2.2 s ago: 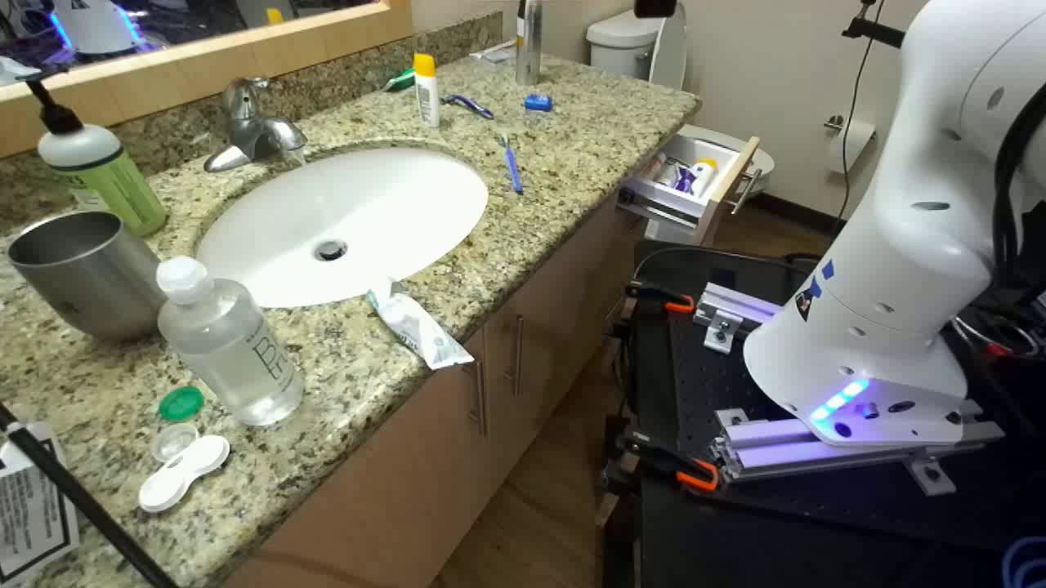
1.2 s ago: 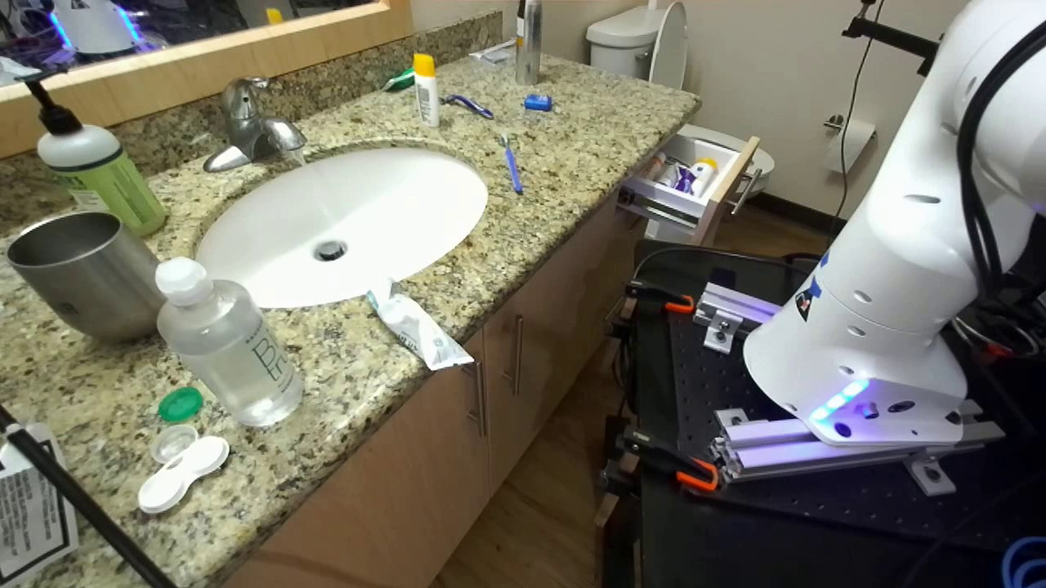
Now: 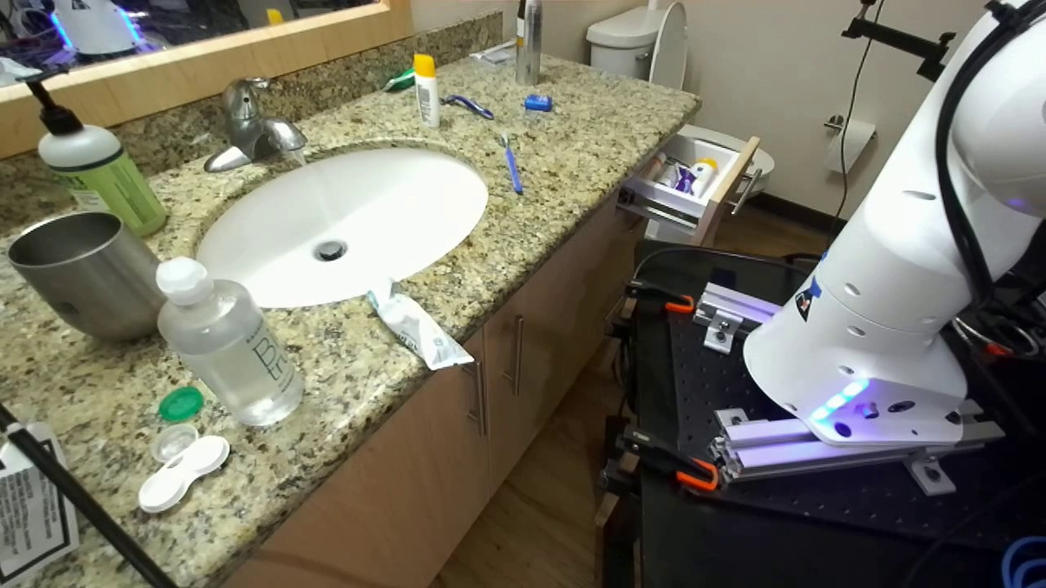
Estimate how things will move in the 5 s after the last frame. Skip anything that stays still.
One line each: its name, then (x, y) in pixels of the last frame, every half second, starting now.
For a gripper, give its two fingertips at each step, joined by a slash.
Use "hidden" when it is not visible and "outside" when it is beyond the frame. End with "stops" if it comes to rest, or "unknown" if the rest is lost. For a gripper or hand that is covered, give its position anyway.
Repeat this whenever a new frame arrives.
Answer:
gripper: outside outside outside (767, 20)/(736, 31) (763, 30)/(725, 36) (759, 64)/(715, 60) (745, 71)/(699, 66) (726, 100)/(679, 95) (727, 107)/(680, 104) (749, 132)/(702, 132) (748, 136)/(701, 136)

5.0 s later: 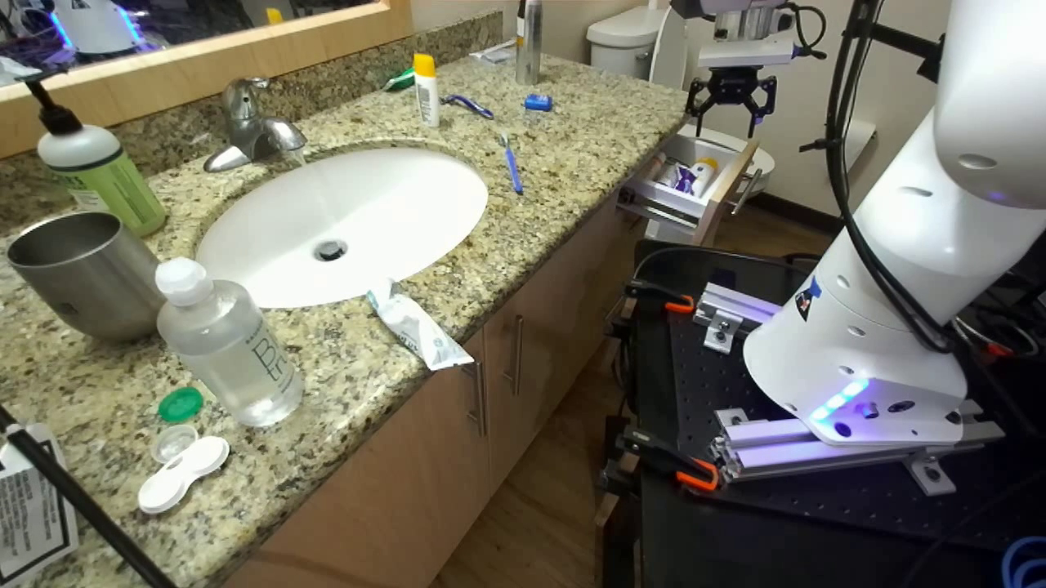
gripper: (748, 136)/(701, 136) (744, 151)/(699, 150) (741, 153)/(697, 150) (738, 152)/(696, 145) (740, 161)/(693, 159) (741, 157)/(695, 157) (742, 153)/(697, 150) (731, 136)/(688, 127) (730, 137)/(688, 128) (732, 143)/(690, 134) (733, 148)/(691, 139)

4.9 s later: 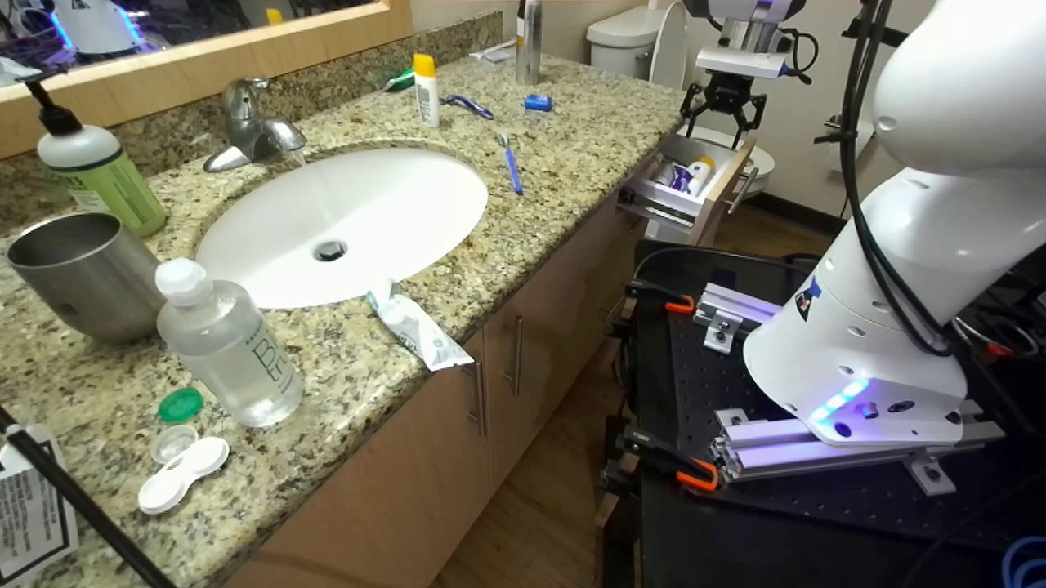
white tube with yellow cap: (698, 178) (698, 178) (698, 178) (699, 178) (701, 178) (707, 180) (713, 182) stops
purple and white toiletry tube: (680, 180) (680, 180) (680, 180) (681, 180) (683, 181) (690, 184) (698, 186) stops
gripper: (733, 148)/(691, 139) (733, 147)/(691, 138) (734, 146)/(692, 137) (742, 148)/(698, 144) (744, 153)/(699, 155) (751, 155)/(706, 162) (753, 156)/(708, 161) (766, 158)/(720, 162) (764, 133)/(717, 136) (745, 136)/(700, 137) (748, 139)/(703, 141)

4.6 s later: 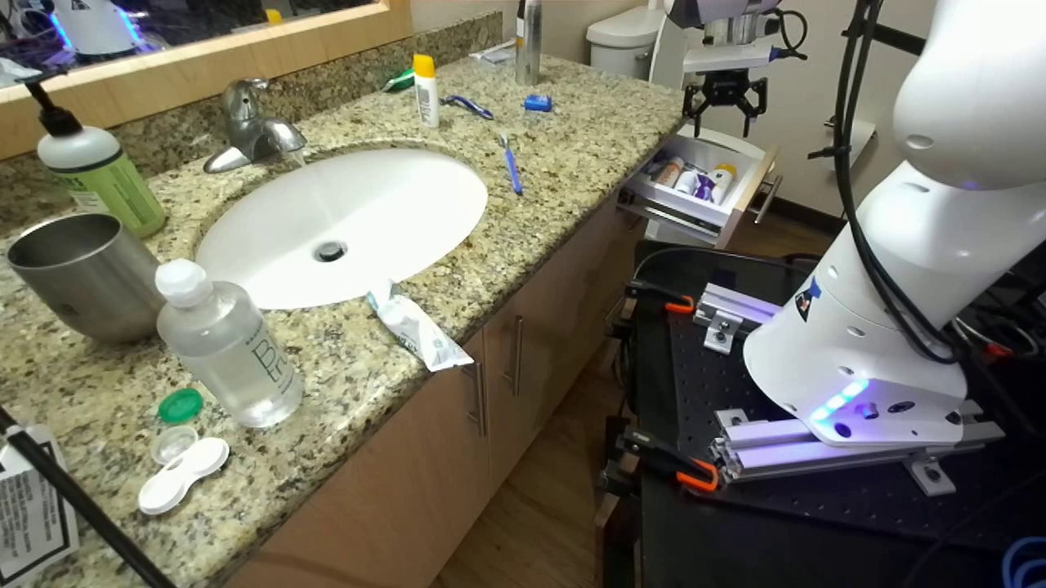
purple and white toiletry tube: (704, 188) (704, 188) (704, 188) (704, 188) (700, 186) (714, 190) (727, 195) stops
gripper: (744, 135)/(699, 137) (748, 142)/(703, 144) (748, 147)/(704, 151) (746, 165)/(703, 171) (738, 168)/(696, 175) (730, 172)/(705, 176) (734, 172)/(719, 175) (760, 160)/(759, 160) (781, 148)/(763, 153) (782, 146)/(738, 155) (772, 147)/(724, 155)

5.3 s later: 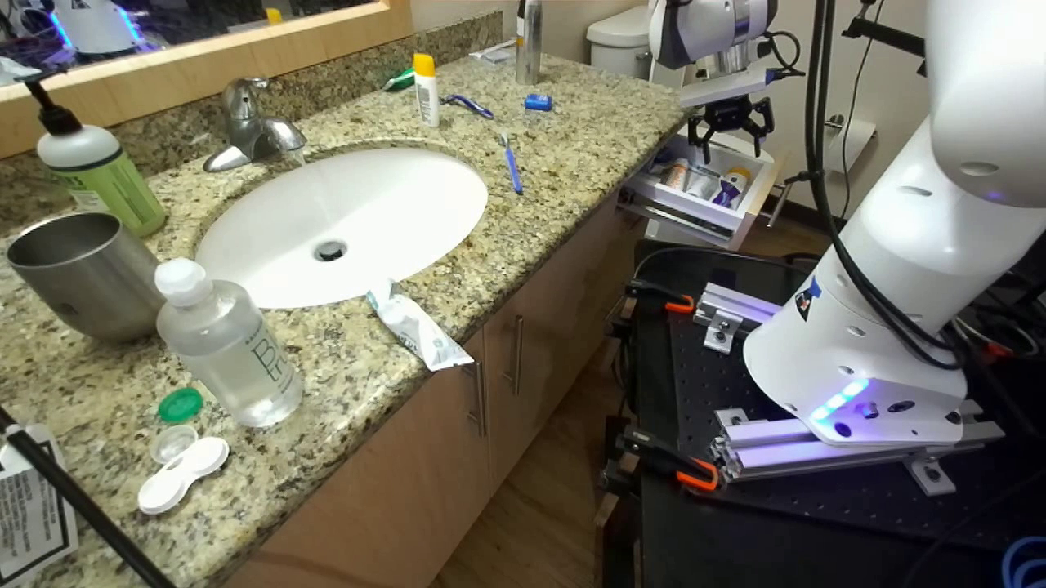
white tube with yellow cap: (732, 188) (732, 188) (732, 188) (729, 184) (704, 178) (723, 164) (742, 149) (760, 132) (754, 83) (727, 47) (709, 36)
gripper: (756, 155)/(710, 162) (752, 156)/(708, 161) (748, 184)/(704, 182) (742, 184)/(700, 182) (715, 180)/(696, 179) (719, 179)/(706, 179) (753, 172)/(743, 173) (776, 118)/(765, 119) (775, 70)/(764, 69) (747, 41)/(736, 38) (723, 27)/(712, 24)

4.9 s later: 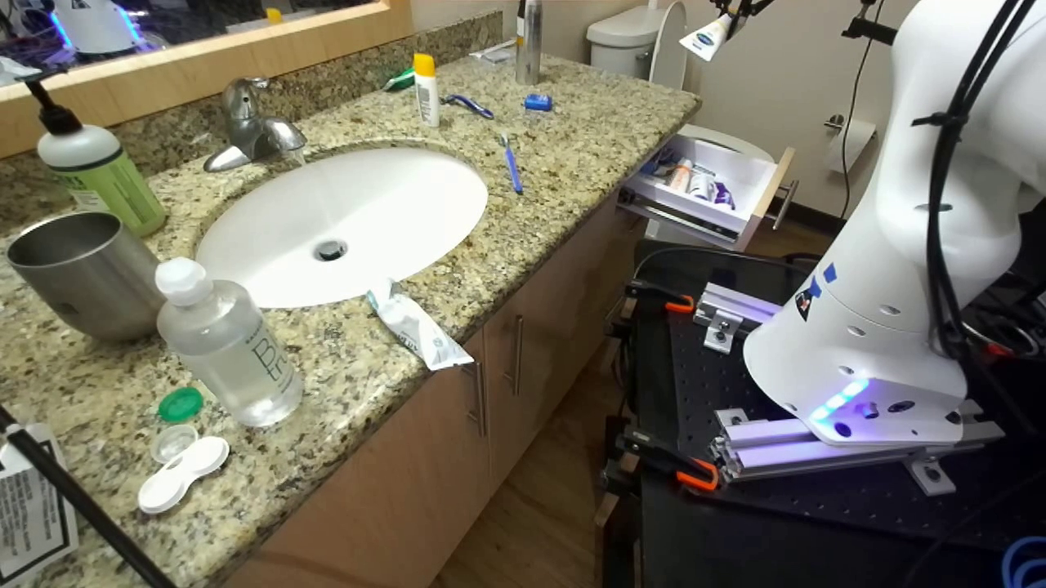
white tube with yellow cap: (709, 36) hidden (607, 52) (609, 83) (602, 101) stops
gripper: (729, 35)/(718, 31) outside (632, 67)/(624, 63) (632, 86)/(625, 83) (622, 108)/(614, 104) (641, 98)/(616, 86) (679, 69)/(635, 58) (670, 65)/(623, 53) (625, 11)/(570, 12) outside outside

